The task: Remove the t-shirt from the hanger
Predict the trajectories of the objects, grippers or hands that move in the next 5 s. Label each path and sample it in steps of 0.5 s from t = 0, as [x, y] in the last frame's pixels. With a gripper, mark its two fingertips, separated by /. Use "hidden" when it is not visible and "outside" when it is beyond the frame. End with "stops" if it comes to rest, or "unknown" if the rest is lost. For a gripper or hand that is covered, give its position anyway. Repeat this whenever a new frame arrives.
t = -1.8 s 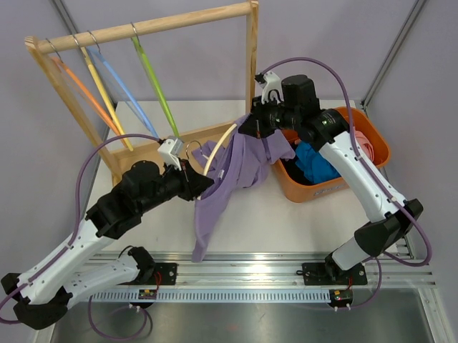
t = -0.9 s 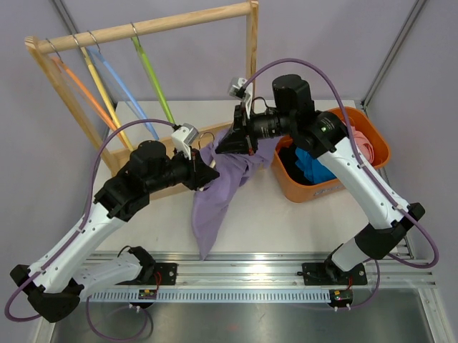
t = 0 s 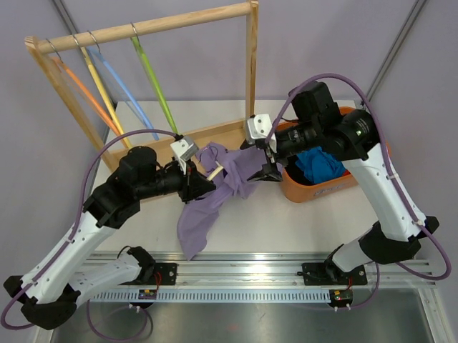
purple t-shirt: [220, 186] [234, 186] [230, 188] [229, 187] [227, 189] [243, 193] [243, 192] [241, 192] [244, 191] [249, 190] [251, 190]
cream hanger: [225, 169] [233, 176] [230, 179] [228, 178] [228, 177] [249, 177] [251, 166] [251, 166] [257, 168] [263, 169] [262, 168]
orange hanger: [87, 96] [87, 96] [87, 96] [87, 96] [87, 96] [87, 96] [87, 96] [87, 98] [84, 100] [78, 102] [74, 104]
robot's left gripper: [215, 184]/[216, 186] [219, 190]/[220, 192] [215, 193]/[216, 195] [213, 190]/[214, 192] [212, 186]/[213, 188] [187, 168]/[204, 180] [190, 188]/[207, 183] [196, 180]/[210, 172] [197, 174]/[197, 174] [178, 184]/[178, 184] [179, 192]/[188, 186]
robot's right gripper: [247, 179]/[240, 149] [226, 168]/[217, 147] [233, 169]/[225, 146] [226, 176]/[217, 156] [222, 177]/[221, 175] [251, 183]/[251, 180] [247, 165]/[248, 162] [247, 165]/[249, 162] [250, 166]/[251, 163] [269, 171]/[269, 168] [260, 162]/[261, 159]

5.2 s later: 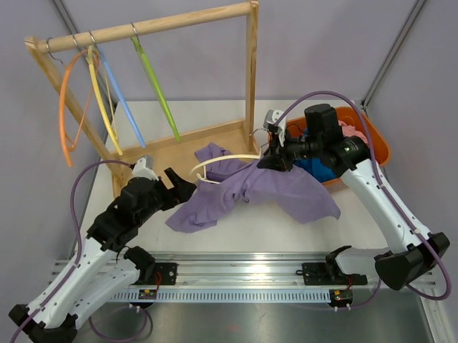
purple t-shirt: [250, 190] [244, 192] [242, 190] [241, 189] [235, 187] [228, 187] [223, 188] [222, 185] [225, 186] [228, 187] [228, 188]
cream hanger: [259, 166] [252, 192] [246, 191] [242, 189] [226, 190] [219, 189] [218, 185] [210, 185] [201, 183] [193, 180] [198, 187]
orange hanger: [73, 104] [76, 104] [79, 103] [81, 103] [84, 102] [85, 101] stops
robot's left gripper: [175, 193]/[194, 185] [191, 175]/[208, 193] [217, 191]/[224, 213] [223, 200]/[224, 202] [216, 201]/[217, 203] [214, 195]/[216, 195] [217, 191]/[219, 190] [212, 194]/[214, 194] [191, 197]/[193, 199] [175, 194]/[177, 196] [181, 196]/[182, 199]
robot's right gripper: [258, 164]/[259, 161] [251, 193]/[250, 190] [242, 190]/[240, 188] [239, 188]/[237, 186] [235, 166]/[234, 149] [232, 185]/[240, 166] [221, 175]/[230, 162] [230, 159]/[230, 159] [264, 123]/[264, 123] [253, 155]/[254, 154] [275, 175]/[273, 156]

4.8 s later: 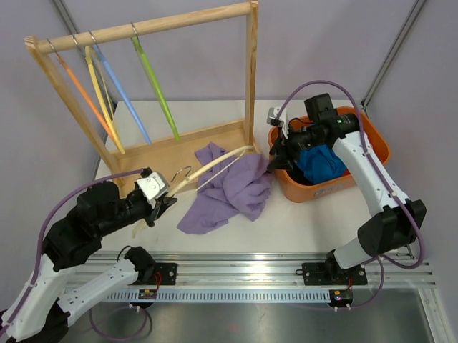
cream hanger: [192, 183] [210, 195] [220, 192] [229, 193] [236, 161] [240, 105] [224, 65] [221, 45] [224, 50] [228, 56] [232, 60]
robot's left gripper: [176, 196]/[177, 198] [199, 197]/[200, 200] [207, 192]/[208, 195] [211, 194]/[211, 196] [193, 169]/[210, 193] [186, 184]/[208, 198] [187, 189]/[208, 199] [191, 188]/[212, 196] [202, 189]/[223, 197] [217, 193]/[240, 200] [232, 202]/[239, 203]
robot's right gripper: [267, 168]/[269, 154] [273, 174]/[267, 151] [258, 193]/[253, 182] [258, 192]/[258, 192] [272, 178]/[272, 178] [262, 115]/[262, 114] [239, 78]/[240, 78] [233, 64]/[233, 64] [226, 75]/[240, 67] [262, 101]/[279, 82] [276, 146]/[291, 129]

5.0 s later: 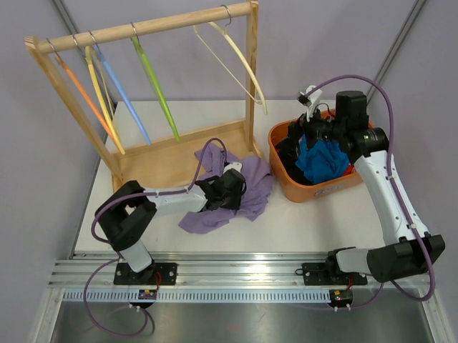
purple t-shirt: [228, 188] [233, 190] [232, 185] [229, 178] [245, 162] [302, 124] [332, 107] [341, 108] [344, 117] [336, 133] [325, 148]
cream hanger: [232, 60] [232, 61] [233, 62] [233, 61] [232, 61] [234, 59] [228, 57] [230, 60] [232, 62] [230, 64] [224, 65]
robot's left gripper: [232, 202]/[239, 203] [240, 206]/[240, 206] [246, 181]/[246, 181] [252, 162]/[253, 162] [227, 136]/[244, 155] [191, 149]/[216, 166] [192, 156]/[218, 172] [192, 160]/[218, 177] [194, 163]/[219, 179] [195, 164]/[221, 181] [198, 165]/[223, 182]
robot's right gripper: [276, 146]/[291, 129] [282, 212]/[278, 187] [252, 207]/[245, 182] [230, 185]/[226, 166] [246, 151]/[246, 149] [305, 95]/[306, 93] [355, 60]/[357, 58] [373, 58]/[375, 57] [371, 71]/[373, 70] [360, 94]/[362, 93] [339, 119]/[340, 118]

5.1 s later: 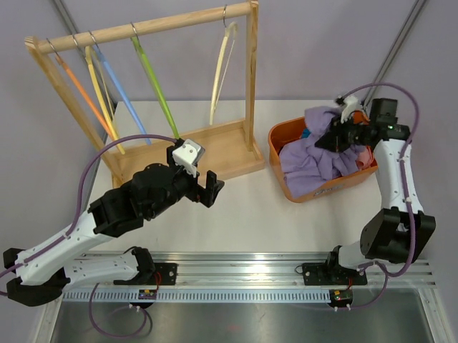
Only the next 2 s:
robot's left gripper: [198, 166]/[223, 182] [198, 169]/[223, 185] [200, 172]/[224, 187] [202, 184]/[226, 195] [202, 186]/[226, 196]
robot's right gripper: [318, 144]/[319, 143] [308, 168]/[314, 167] [319, 129]/[337, 120] [335, 111]/[361, 109] [342, 117]/[370, 119]

